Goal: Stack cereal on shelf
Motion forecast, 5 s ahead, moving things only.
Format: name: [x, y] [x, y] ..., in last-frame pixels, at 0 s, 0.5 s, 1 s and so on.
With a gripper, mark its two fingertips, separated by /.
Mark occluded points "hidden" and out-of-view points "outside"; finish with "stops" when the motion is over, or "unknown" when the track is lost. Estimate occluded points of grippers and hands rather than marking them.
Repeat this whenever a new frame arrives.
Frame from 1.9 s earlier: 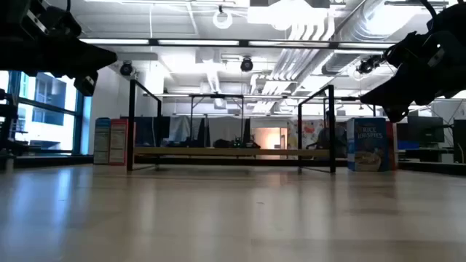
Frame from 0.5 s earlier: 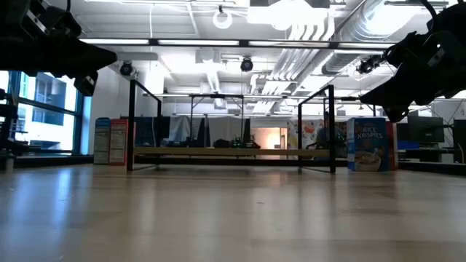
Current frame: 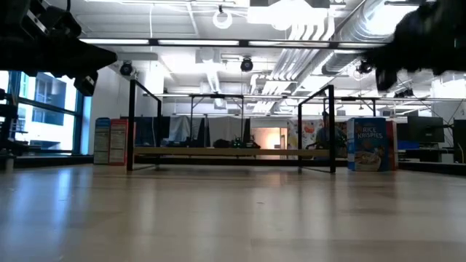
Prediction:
blue Rice Krispies box: [368, 144] [368, 144] [368, 144] [368, 144] [368, 144] [367, 144] [375, 137] [375, 101] [347, 72] [323, 93] [300, 113]
robot's right gripper: [355, 38]/[355, 38] outside [353, 52]/[359, 58] [367, 97]/[361, 100] [366, 116]/[354, 117] [365, 129]/[353, 129] [368, 127]/[363, 127] [381, 89]/[378, 90] [325, 22]/[326, 23] [287, 70]/[286, 70] [289, 103]/[287, 102]

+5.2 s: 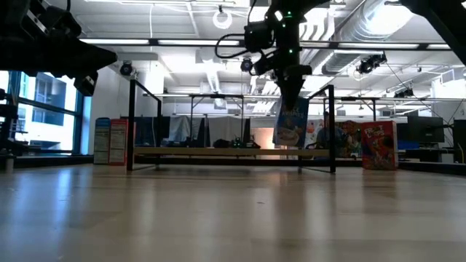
robot's left gripper: [117, 58]/[116, 58] [117, 58]/[116, 58] [117, 58]/[116, 58] [117, 58]/[116, 58] [117, 58]/[116, 58] [117, 58]/[116, 58] [116, 13]/[116, 13] [111, 32]/[117, 21] [102, 70]/[120, 67] [99, 95]/[120, 90] [112, 98]/[133, 92]
robot's right gripper: [289, 109]/[287, 108] [288, 112]/[285, 111] [292, 106]/[287, 104] [293, 67]/[292, 70] [328, 34]/[330, 46] [324, 3]/[322, 24] [317, 4]/[319, 25] [313, 10]/[316, 31] stops

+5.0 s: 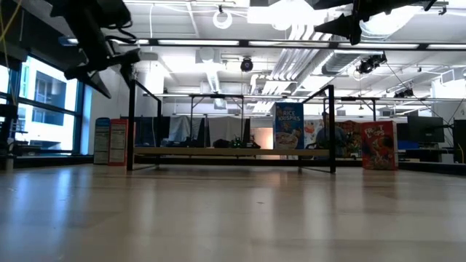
blue Rice Krispies box: [107, 141] [107, 141] [107, 141] [107, 141] [107, 141] [108, 141] [108, 141] [109, 141] [113, 141] [114, 140] [120, 123]
red cereal box: [122, 142] [122, 142] [122, 142] [122, 142] [122, 142] [122, 142] [122, 142] [122, 143] [123, 151] stops
robot's left gripper: [112, 98]/[133, 92] [100, 102]/[122, 105] [98, 109]/[120, 112] [105, 120]/[126, 119] [102, 121]/[124, 123] [101, 117]/[123, 120] [99, 114]/[121, 118] [97, 121]/[119, 126] [103, 127]/[122, 130] [105, 127]/[119, 129] [111, 113]/[120, 114]
robot's right gripper: [313, 8]/[314, 29] [313, 11]/[315, 31] [314, 16]/[316, 35] [315, 18]/[316, 37] [316, 21]/[317, 40] stops

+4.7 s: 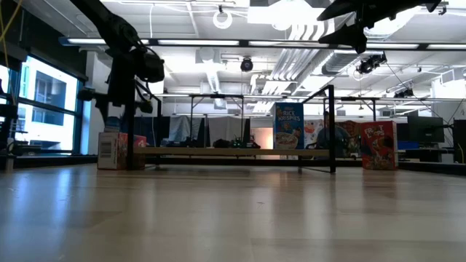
blue Rice Krispies box: [114, 140] [125, 111] [178, 50] [223, 47] [263, 83] [284, 110] [279, 119] [275, 120] stops
robot's left gripper: [107, 127]/[117, 128] [117, 97]/[126, 96] [158, 23]/[164, 19] [238, 35]/[243, 29] [267, 83]/[271, 80] [275, 97]/[279, 96] [274, 101]/[279, 100] [277, 95]/[285, 92] [252, 58]/[262, 51] [241, 81]/[242, 80] [253, 117]/[253, 117]
robot's right gripper: [315, 20]/[318, 41] [315, 20]/[318, 41] [315, 20]/[318, 41] [315, 12]/[317, 34] [314, 3]/[315, 25] [314, 4]/[315, 26] [314, 5]/[315, 27] [314, 5]/[315, 28] [313, 6]/[315, 28] stops

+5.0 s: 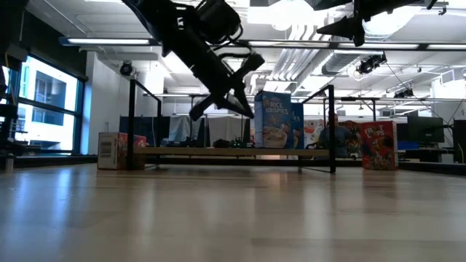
blue Rice Krispies box: [274, 119] [281, 119] [287, 120] [292, 121] stops
robot's left gripper: [253, 117]/[253, 117] [261, 123]/[261, 123] [275, 129]/[275, 129] [267, 123]/[267, 123] [243, 88]/[243, 88] [243, 82]/[243, 82] [271, 90]/[271, 90] [299, 107]/[299, 107] [293, 111]/[293, 111] [284, 114]/[284, 114] [273, 120]/[273, 120]
robot's right gripper: [313, 9]/[316, 30] [313, 9]/[316, 30] [313, 10]/[316, 31] [313, 12]/[317, 33] [335, 56]/[338, 60] [331, 106]/[331, 106] [316, 121]/[316, 121] [308, 121]/[308, 121] stops

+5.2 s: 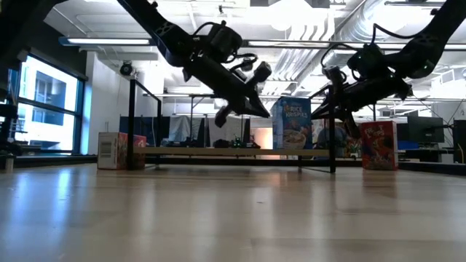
red Froot Loops box: [379, 146] [379, 146] [379, 146] [379, 146] [379, 146] [379, 146] [379, 146] [379, 146] [380, 145] [361, 124] [312, 75]
robot's left gripper: [268, 116]/[268, 116] [236, 85]/[236, 85] [189, 30]/[189, 30] [169, 13]/[169, 13] stops
robot's right gripper: [308, 117]/[308, 117] [321, 99]/[321, 99] [322, 57]/[322, 57] [329, 67]/[329, 67] [351, 97]/[363, 102] [353, 117]/[370, 117] [354, 127]/[372, 125] [362, 134]/[376, 131] [370, 134]/[379, 131] [371, 122]/[375, 122] [322, 49]/[327, 50]

